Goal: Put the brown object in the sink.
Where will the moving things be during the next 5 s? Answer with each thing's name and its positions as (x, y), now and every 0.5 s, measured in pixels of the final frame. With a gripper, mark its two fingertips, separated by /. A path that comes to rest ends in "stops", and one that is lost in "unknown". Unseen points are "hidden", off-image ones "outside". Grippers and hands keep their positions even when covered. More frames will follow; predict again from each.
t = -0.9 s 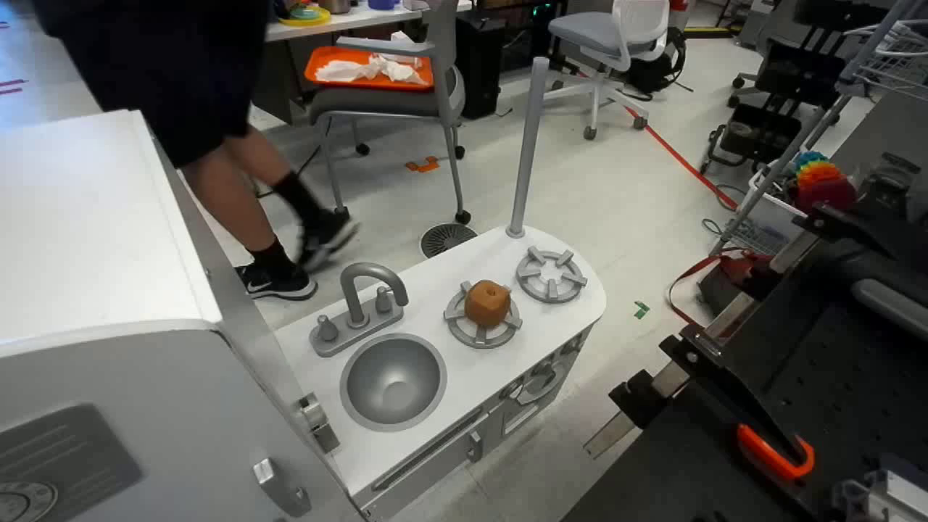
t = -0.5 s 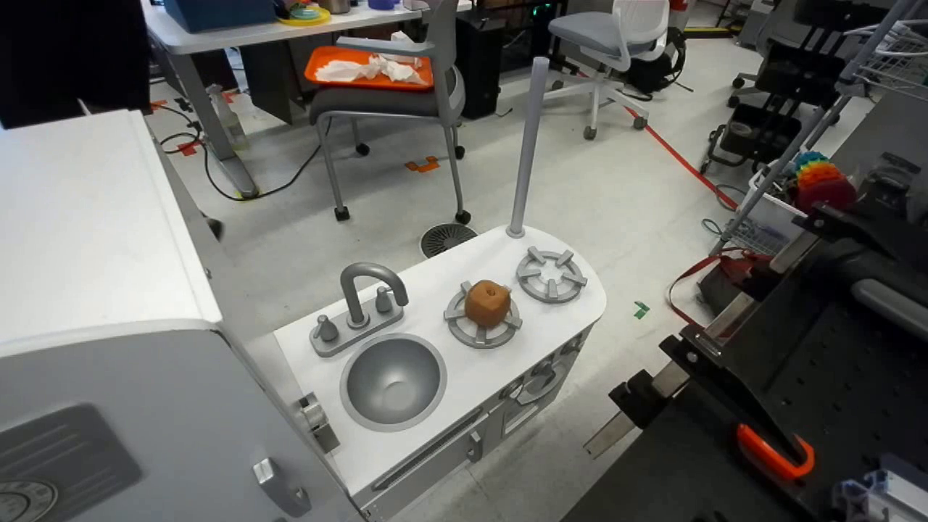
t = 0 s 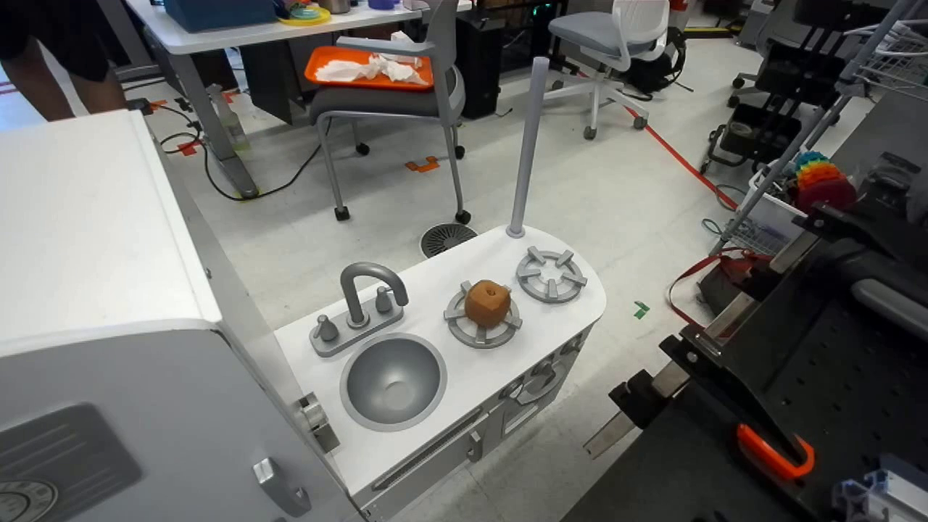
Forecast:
brown rounded block: (487, 303) (487, 303) (487, 303) (487, 303) (491, 300) (485, 299) (428, 316) (425, 347) hidden hidden hidden
gripper: (821, 2)/(728, 11) (603, 148)/(533, 165) (538, 246)/(484, 265) (512, 282)/(469, 306) (508, 291)/(472, 317) (496, 294)/(479, 305) (438, 311)/(429, 318) (440, 345)/(432, 353) (419, 351)/(413, 362) (417, 357)/(412, 367) (426, 347)/(412, 381)

